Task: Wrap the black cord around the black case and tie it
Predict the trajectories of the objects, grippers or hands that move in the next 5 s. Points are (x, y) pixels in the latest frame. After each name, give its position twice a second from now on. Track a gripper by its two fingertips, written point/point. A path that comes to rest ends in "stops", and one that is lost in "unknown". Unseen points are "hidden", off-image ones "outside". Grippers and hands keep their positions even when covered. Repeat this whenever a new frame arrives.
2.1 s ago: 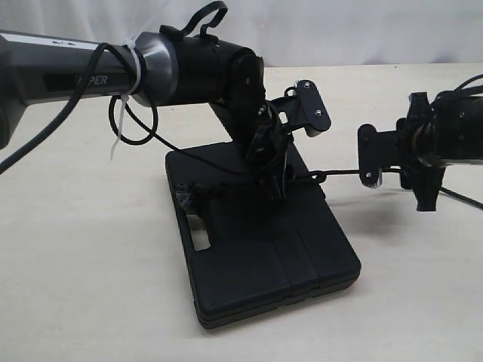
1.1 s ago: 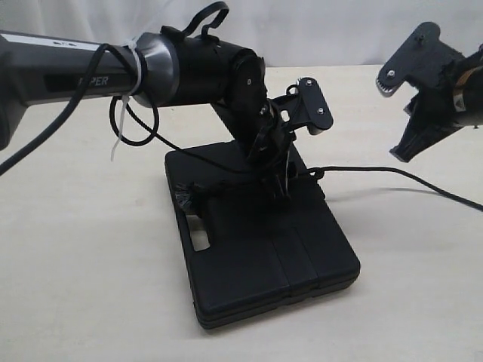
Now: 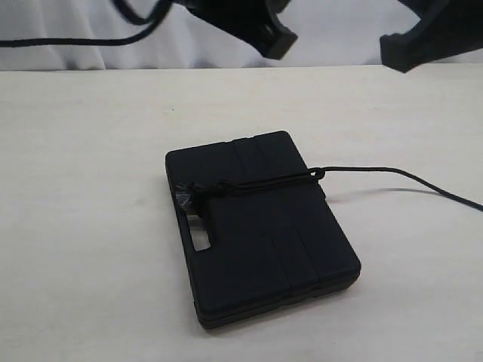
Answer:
robot's left gripper: (284, 1)/(284, 1) outside outside outside outside outside outside outside outside outside outside

